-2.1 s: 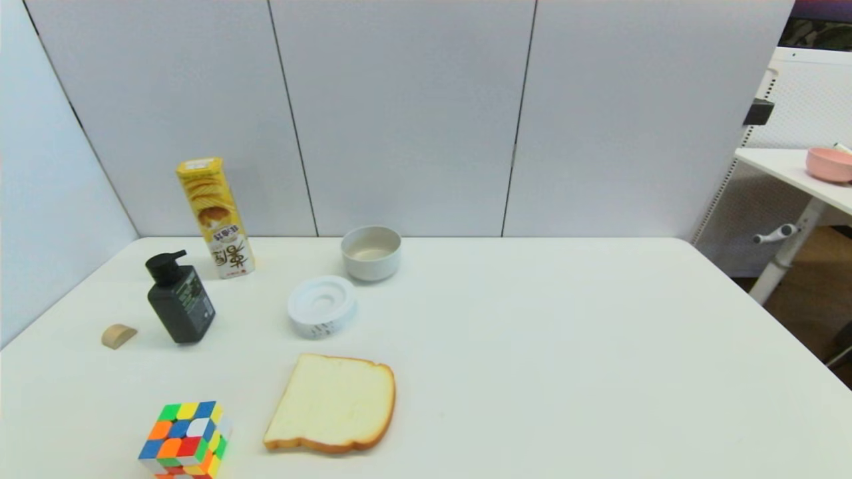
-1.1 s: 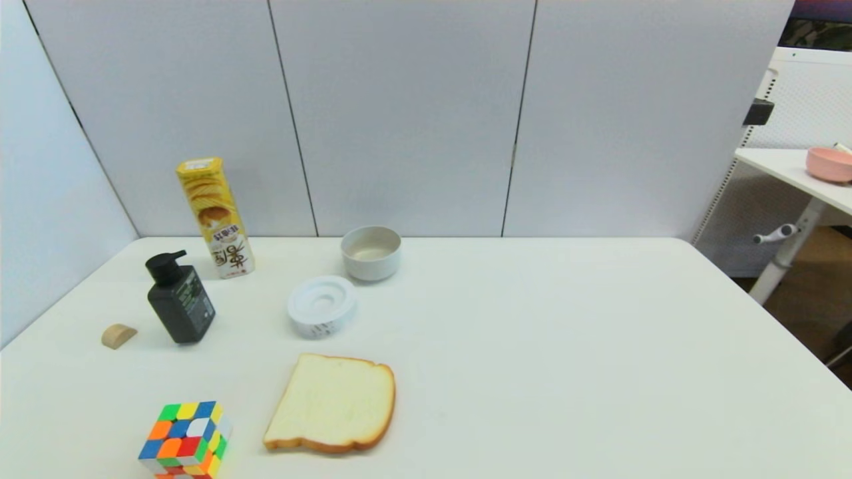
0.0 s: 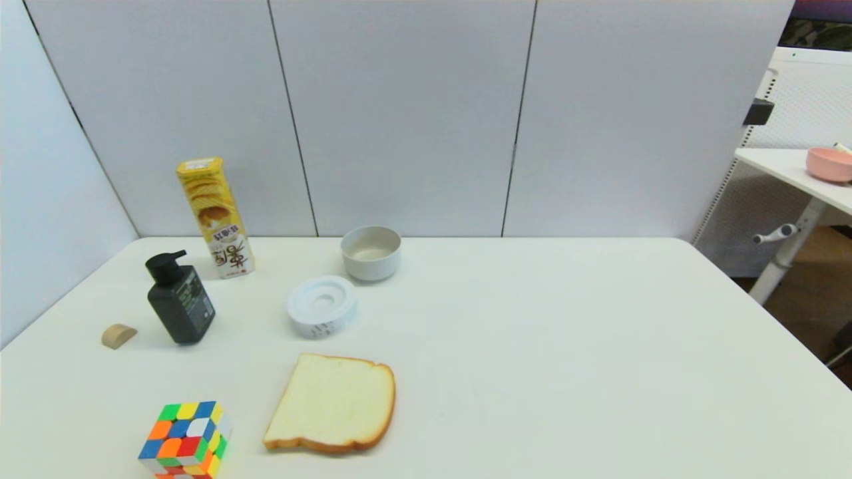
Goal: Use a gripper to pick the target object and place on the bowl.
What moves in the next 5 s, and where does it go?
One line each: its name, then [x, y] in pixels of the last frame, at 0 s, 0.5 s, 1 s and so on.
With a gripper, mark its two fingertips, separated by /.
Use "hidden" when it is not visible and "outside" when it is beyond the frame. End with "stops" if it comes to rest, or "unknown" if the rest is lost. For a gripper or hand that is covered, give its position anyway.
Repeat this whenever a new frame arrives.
black pump bottle: [180, 299] [180, 299] [180, 299] [180, 299] [180, 299] [180, 299] [180, 299] [180, 299] [180, 299] [174, 299] [168, 282]
robot's left gripper: outside outside/[23, 147] [54, 211]/[142, 206] [111, 285]/[183, 279] [146, 288]/[209, 289] [162, 284]/[221, 284] [144, 300]/[204, 294] [155, 299]/[212, 295] [160, 301]/[216, 297] [173, 298]/[208, 296] [180, 295]/[199, 294]

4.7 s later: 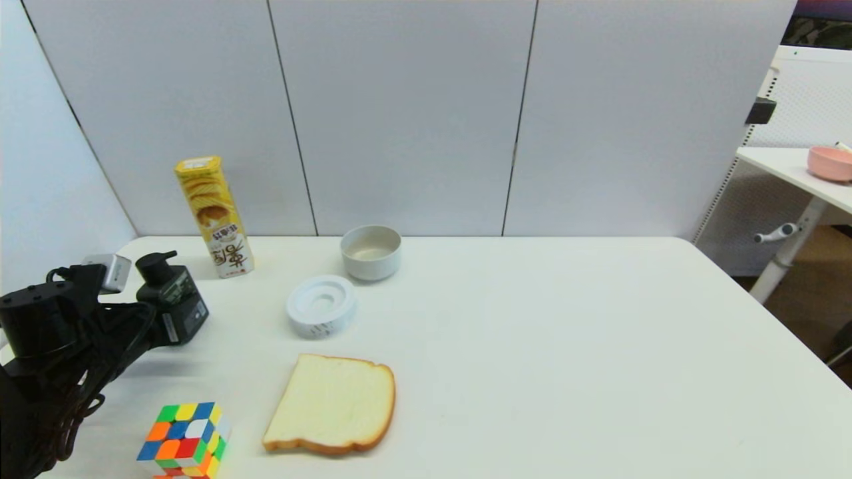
black pump bottle: [172, 299] [166, 274] [198, 238] [286, 189] [350, 185] [365, 206] [359, 213] [360, 219] [363, 225] [367, 232] [367, 233]
robot's left gripper: [178, 297]/[203, 296] [177, 288]/[196, 287] [200, 224]/[219, 225] [289, 167]/[306, 170] [367, 185]/[382, 188] [374, 203]/[388, 207] [364, 211]/[378, 215] [365, 219]/[379, 222] [365, 217]/[385, 223] [358, 197]/[392, 206] [329, 141]/[374, 150]

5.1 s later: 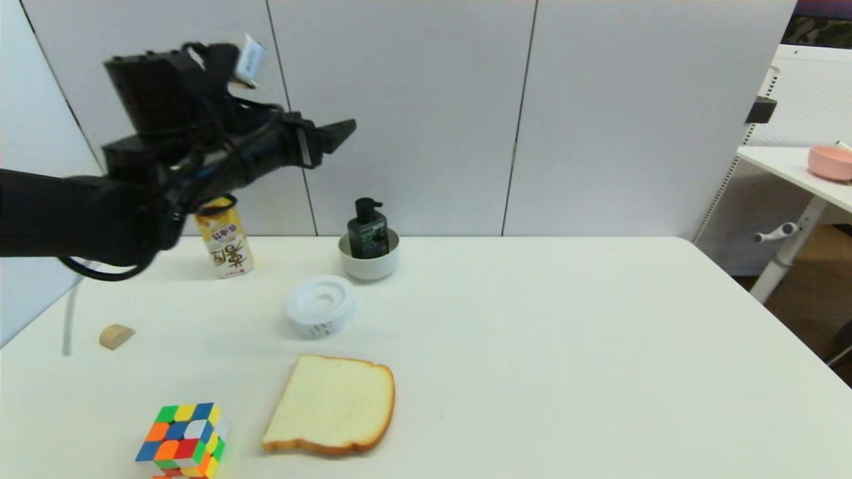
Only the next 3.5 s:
robot's left gripper: [303, 117]/[353, 126] [70, 32]/[149, 39] outside outside outside stops

